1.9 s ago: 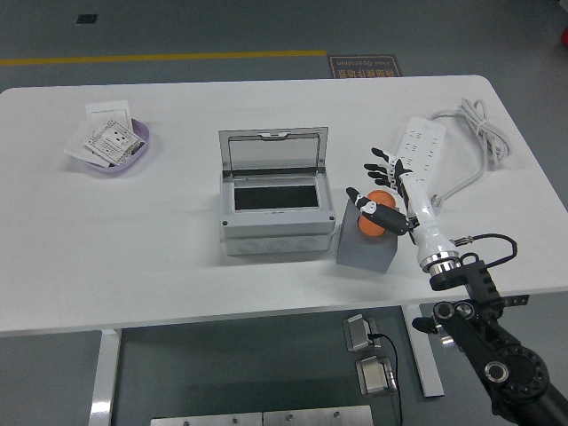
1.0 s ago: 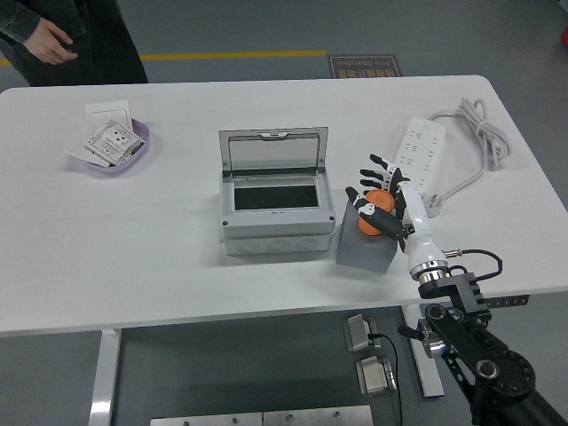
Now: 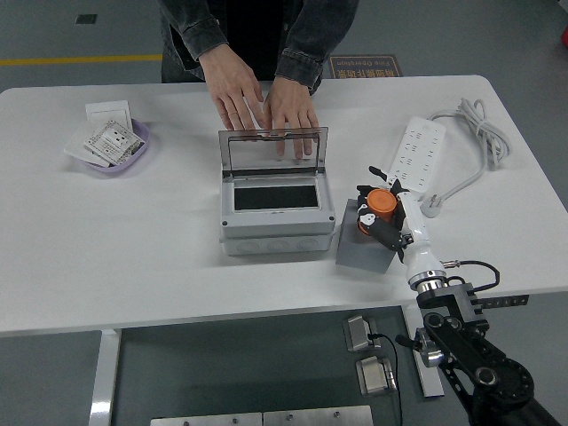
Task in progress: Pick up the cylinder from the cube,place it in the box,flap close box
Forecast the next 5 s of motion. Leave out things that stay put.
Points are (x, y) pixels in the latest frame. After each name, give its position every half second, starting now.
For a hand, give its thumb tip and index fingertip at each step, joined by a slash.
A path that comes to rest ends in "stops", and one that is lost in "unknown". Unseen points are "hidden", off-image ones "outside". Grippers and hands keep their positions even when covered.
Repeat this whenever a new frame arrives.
orange cylinder: (377, 211) (377, 212) (369, 207) (340, 187) (310, 180) (291, 184) (284, 181) (281, 177) (278, 193) (276, 202) (273, 202)
white and black robot hand: (360, 200)/(370, 168) (361, 202)/(358, 182) (353, 199)/(347, 185) (320, 189)/(313, 174) (288, 188)/(281, 172) (269, 196)/(262, 178) (265, 194)/(255, 178) (262, 190)/(251, 176) (243, 203)/(245, 169) (238, 198)/(246, 161) (248, 145)/(260, 109)
human hand on the left: (262, 100)/(265, 127) (256, 122)/(259, 150) (256, 123)/(260, 150) (256, 123)/(259, 149) (257, 122)/(258, 147) (257, 122)/(258, 147) (257, 122)/(258, 147) (257, 122)/(258, 147) (257, 122)/(258, 147) (248, 104)/(253, 132) (110, 56)/(109, 77)

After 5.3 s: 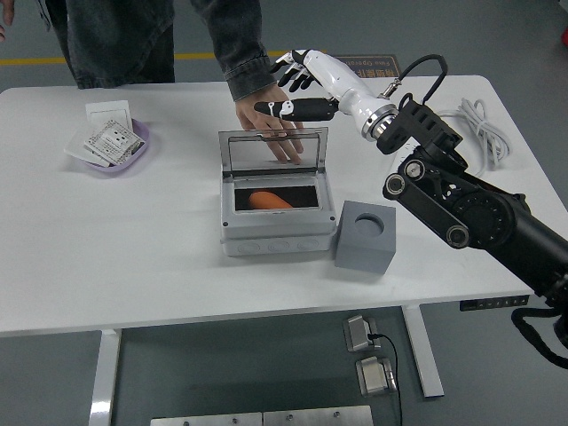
transparent box lid: (273, 151) (273, 152) (274, 162) (276, 189) stops
white and black robot hand: (256, 106)/(271, 71) (272, 139)/(287, 110) (270, 163)/(280, 128) (273, 201)/(280, 165) (311, 178)/(320, 145) (438, 133)/(453, 113) (552, 103)/(564, 92) (556, 103)/(566, 94) (558, 107)/(566, 98) (556, 114)/(565, 106) (553, 114)/(564, 106)
human hand on the right: (251, 131)/(284, 162) (243, 135)/(284, 161) (241, 138)/(277, 151) (244, 138)/(284, 161) (233, 112)/(274, 122) (11, 42)/(31, 38) outside outside outside outside outside

